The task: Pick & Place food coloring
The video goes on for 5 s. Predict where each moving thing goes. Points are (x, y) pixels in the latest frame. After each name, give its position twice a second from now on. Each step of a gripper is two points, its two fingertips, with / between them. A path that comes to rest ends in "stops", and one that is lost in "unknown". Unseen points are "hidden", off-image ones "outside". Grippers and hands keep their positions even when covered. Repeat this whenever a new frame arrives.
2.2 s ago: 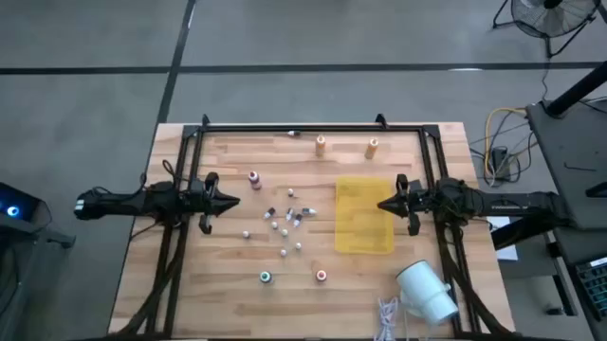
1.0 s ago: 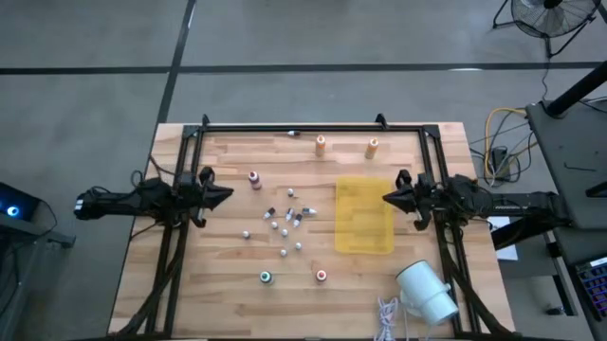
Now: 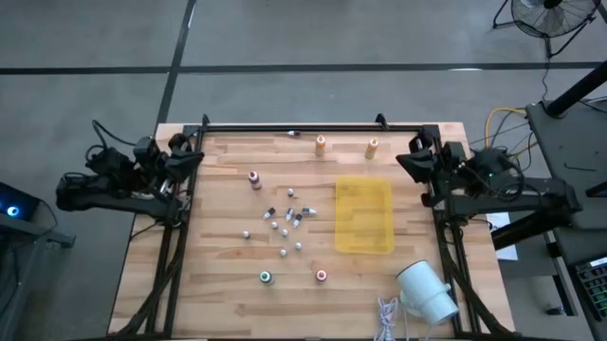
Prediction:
robot's left gripper: (223, 161)/(223, 161) (233, 158)/(233, 158) (239, 154)/(238, 160) (239, 146)/(239, 153) (241, 133)/(241, 148) (256, 130)/(260, 147) (262, 126)/(268, 142) stops
robot's right gripper: (395, 156)/(395, 156) (390, 147)/(390, 147) (387, 147)/(386, 141) (391, 138)/(390, 126) (398, 124)/(402, 104) (395, 125)/(403, 104) (389, 130)/(397, 112) (374, 141)/(382, 124) (372, 134)/(382, 119) (373, 119)/(384, 108) (369, 120)/(380, 110)

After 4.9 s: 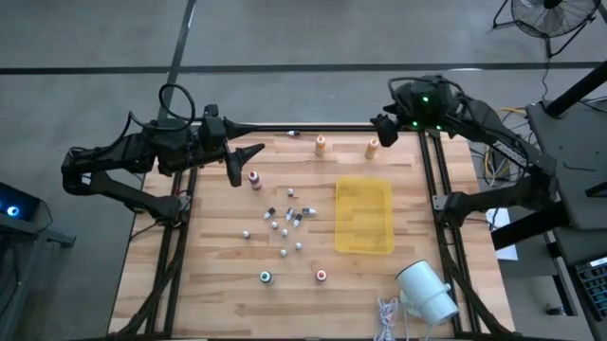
yellow food coloring bottle: (372, 149) (372, 149) (372, 149) (372, 149) (372, 149) (372, 149) (374, 150) (375, 151) (377, 145) (379, 139) (376, 152)
robot's right gripper: (371, 120)/(382, 110) (366, 122)/(378, 114) (368, 133)/(380, 125) (369, 142)/(380, 135) (369, 145)/(379, 138) (368, 148)/(377, 141) (370, 147)/(376, 143) (372, 147)/(376, 144) (378, 140)/(381, 137) (385, 133)/(388, 129) (383, 150)/(385, 145)

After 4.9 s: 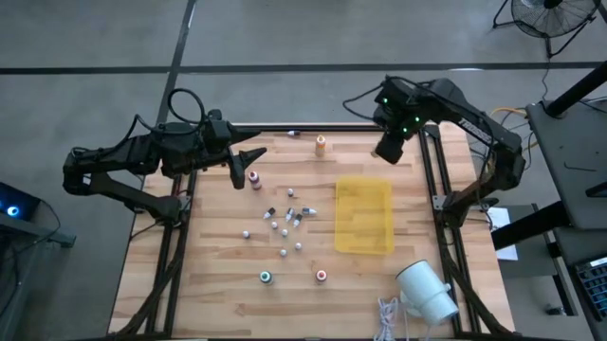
yellow food coloring bottle: (377, 149) (372, 166) (370, 177) (374, 185) (379, 189) hidden hidden hidden hidden hidden hidden
robot's right gripper: (384, 146)/(387, 142) (378, 163)/(380, 158) (376, 177)/(378, 171) (381, 183)/(383, 178) (382, 189)/(384, 184) (382, 189)/(384, 184) (384, 185)/(386, 181) stops

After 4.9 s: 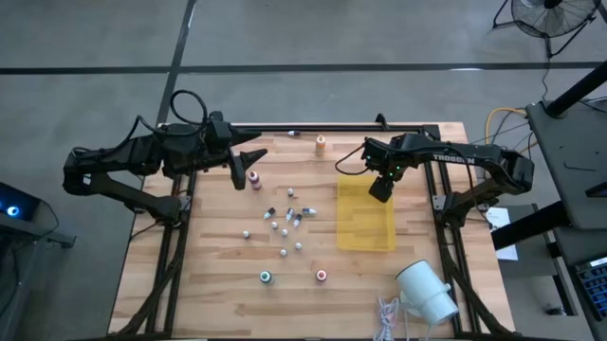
robot's right gripper: (382, 186)/(386, 178) (381, 189)/(386, 180) (375, 181)/(381, 172) (367, 176)/(372, 167) (360, 196)/(363, 185) (348, 214)/(349, 202) (344, 219)/(344, 206) (339, 219)/(340, 207) (338, 226)/(337, 214) (335, 247)/(332, 234) (329, 250)/(326, 238)

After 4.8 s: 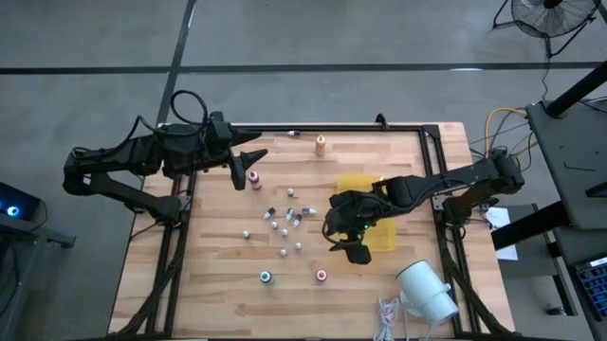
robot's right gripper: (330, 250)/(326, 238) (329, 251)/(326, 239) (330, 254)/(325, 236) (329, 255)/(323, 236) (329, 259)/(323, 239) (327, 256)/(320, 236) (315, 262)/(309, 243) (319, 272)/(314, 253) (322, 278)/(319, 261) (325, 281)/(320, 265) (329, 287)/(323, 271)

